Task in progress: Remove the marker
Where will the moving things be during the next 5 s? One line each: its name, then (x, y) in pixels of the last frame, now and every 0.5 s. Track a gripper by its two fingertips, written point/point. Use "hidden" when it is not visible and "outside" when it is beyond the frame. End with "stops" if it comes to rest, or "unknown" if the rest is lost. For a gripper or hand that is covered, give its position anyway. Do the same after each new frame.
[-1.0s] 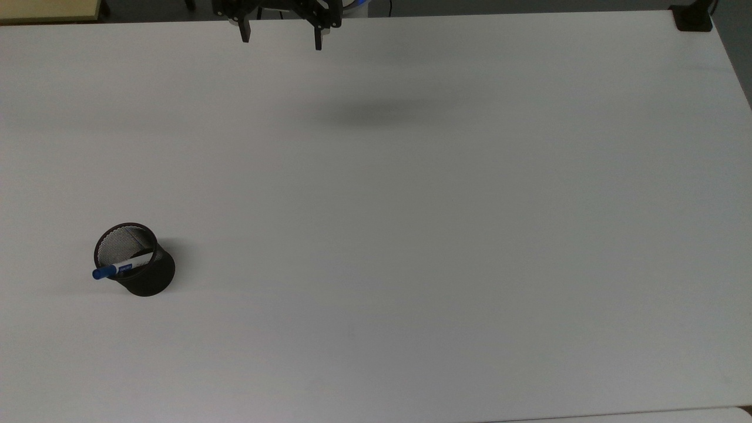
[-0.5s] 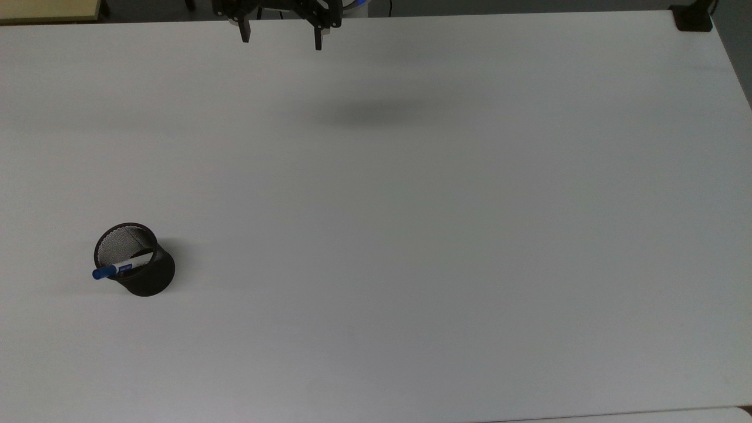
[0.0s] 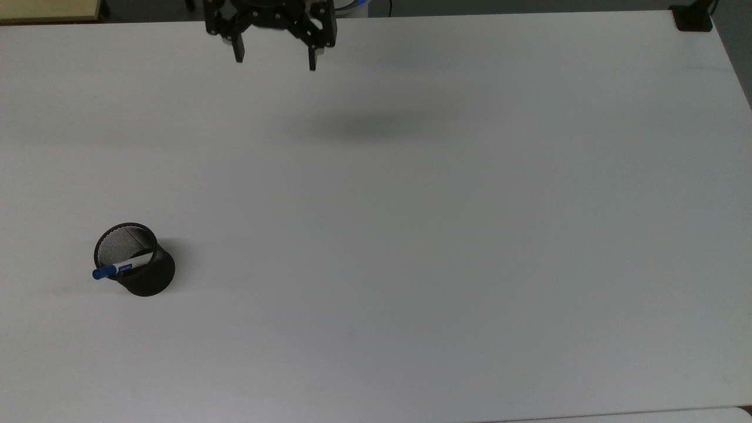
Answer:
blue-capped marker: (126, 266) (126, 266) (126, 266) (126, 266) (126, 266) (131, 267) (131, 268) (110, 260) (99, 239) (142, 223) (225, 226)
black mesh pen cup: (134, 258) (134, 258) (134, 258) (134, 258) (134, 258) (142, 261) (152, 264) (147, 262) (134, 253) (126, 246) (126, 246)
gripper: (242, 58)/(309, 65) (169, 114)/(233, 129) (98, 186)/(155, 207) (67, 229)/(115, 252) (80, 257)/(120, 276) (106, 283)/(120, 290) (102, 286)/(112, 290) (82, 281)/(94, 285) (73, 268)/(87, 271) (128, 248)/(143, 249) (228, 251)/(241, 250)

